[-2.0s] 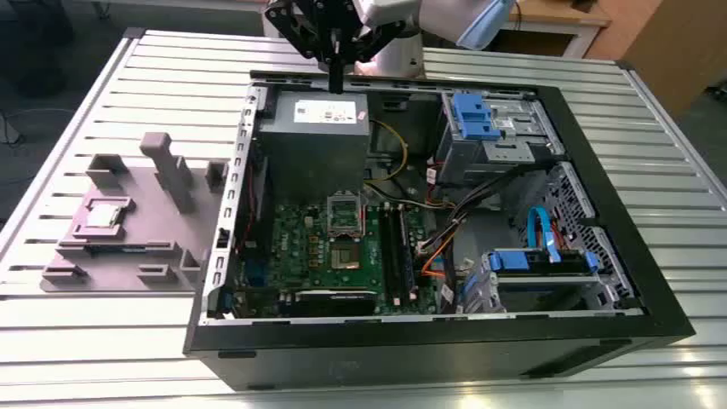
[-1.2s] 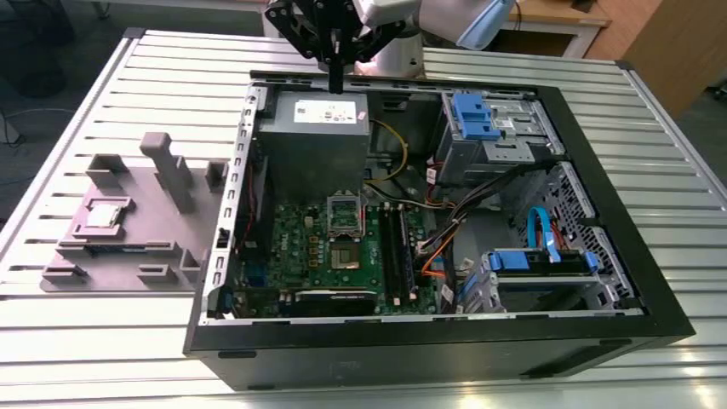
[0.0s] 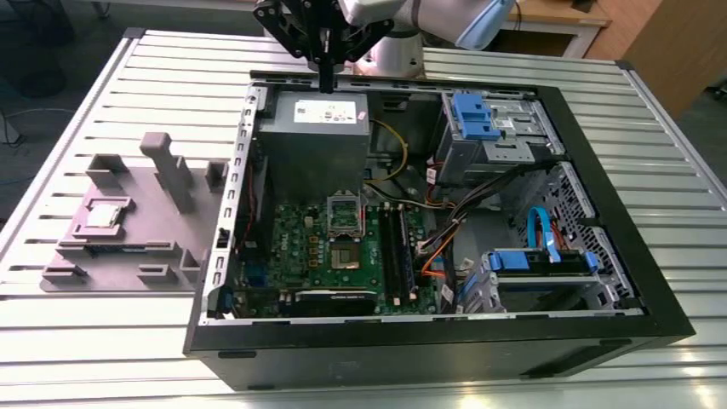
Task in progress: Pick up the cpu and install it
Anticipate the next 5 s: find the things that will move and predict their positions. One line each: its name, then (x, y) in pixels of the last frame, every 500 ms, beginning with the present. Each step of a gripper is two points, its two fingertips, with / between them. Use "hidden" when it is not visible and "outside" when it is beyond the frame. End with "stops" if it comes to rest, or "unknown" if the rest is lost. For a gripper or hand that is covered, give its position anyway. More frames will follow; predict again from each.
gripper: (331, 94)/(330, 94) (326, 94)/(325, 94) (322, 94)/(322, 94) (318, 94)/(317, 94) (315, 94)/(314, 94) (312, 94)/(311, 94) (308, 93)/(308, 93) (305, 93)/(305, 93) (303, 93)/(302, 93) stops

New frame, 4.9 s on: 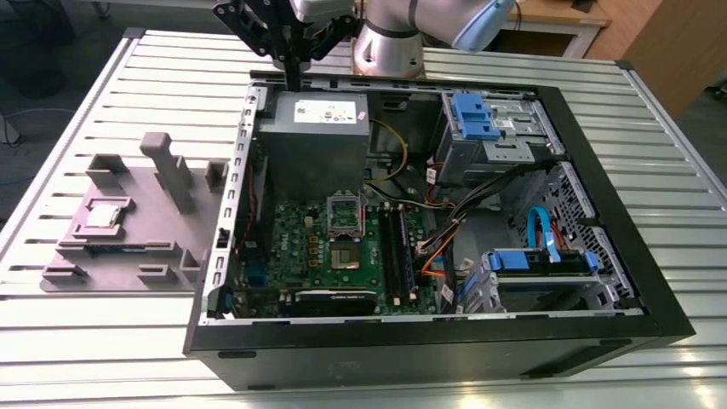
gripper: (298, 93)/(297, 93) (294, 93)/(293, 93) (289, 93)/(288, 93) (283, 93)/(283, 93) (278, 93)/(277, 93) (271, 93)/(271, 93) (265, 93)/(264, 93) (259, 93)/(258, 93) (253, 93)/(253, 93) (248, 92)/(247, 92) (244, 92)/(244, 92)

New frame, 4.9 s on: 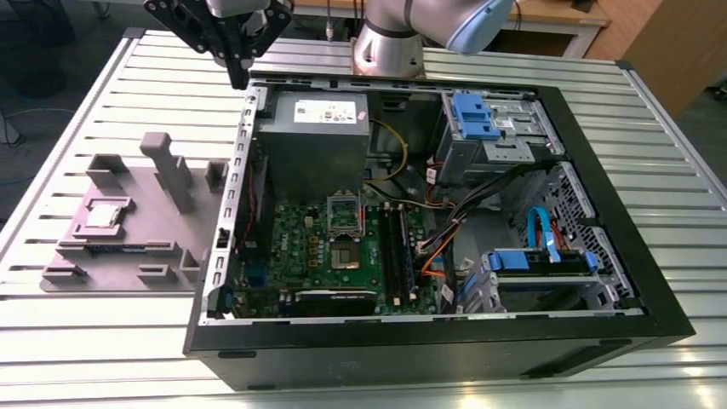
gripper: (245, 92)/(244, 92) (243, 92)/(243, 92) (243, 92)/(242, 92) (240, 92)/(240, 92) (234, 92)/(234, 92) (229, 92)/(228, 92) (223, 92)/(223, 92) (218, 92)/(217, 92) (211, 92)/(211, 92) (205, 92)/(204, 92) (198, 92)/(198, 92)

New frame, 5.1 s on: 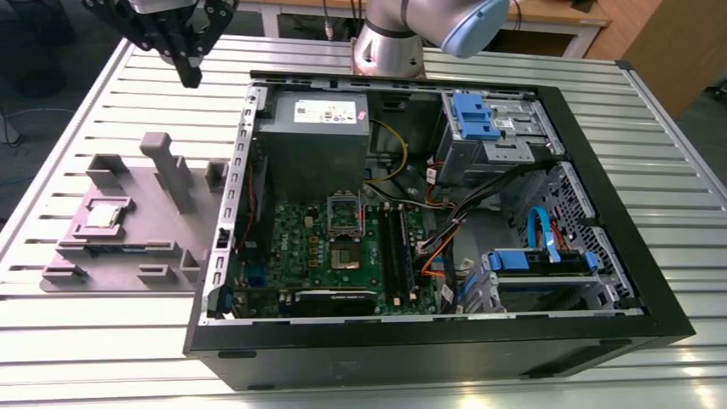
gripper: (197, 92)/(197, 92) (192, 92)/(191, 92) (186, 92)/(186, 92) (181, 92)/(181, 92) (176, 92)/(176, 92) (171, 92)/(170, 92) (166, 92)/(166, 92) (165, 92)/(164, 92) (164, 92)/(164, 92) (164, 92)/(163, 92) (154, 93)/(154, 93)

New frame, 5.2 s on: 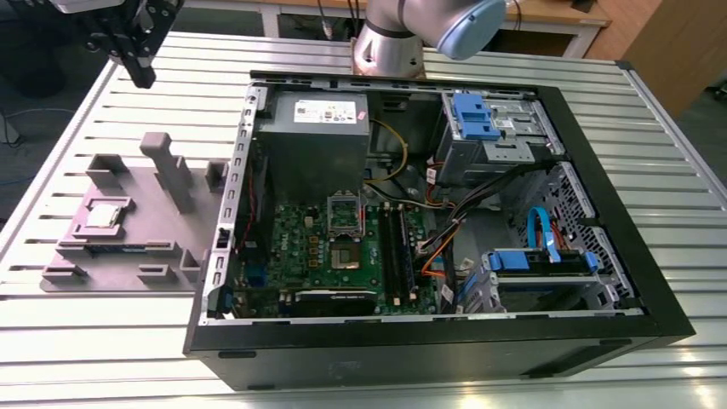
gripper: (150, 94)/(150, 94) (141, 96)/(140, 96) (131, 98)/(131, 98) (124, 100)/(123, 100) (120, 100)/(119, 100) (119, 100)/(118, 100) (119, 100)/(118, 100) (115, 101)/(114, 101) (106, 104)/(105, 104) (97, 110)/(96, 110) (92, 117)/(91, 117)

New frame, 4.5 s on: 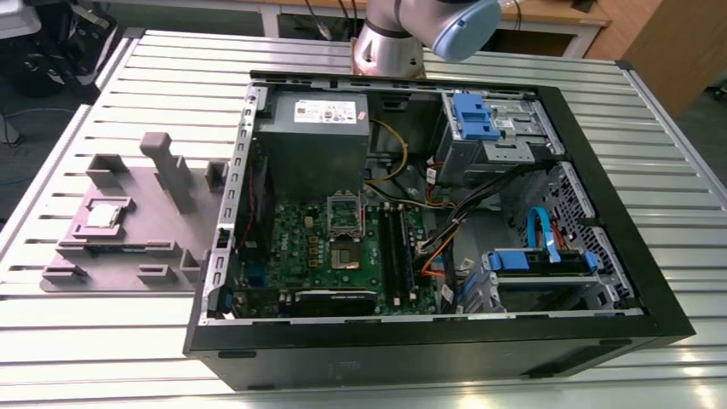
gripper: (97, 110)/(96, 110) (92, 117)/(91, 117) (91, 124)/(90, 124) (91, 132)/(91, 132) (92, 140)/(92, 140) (94, 149)/(94, 149) (96, 157)/(96, 157) (99, 165)/(98, 165) (101, 172)/(100, 171) stops

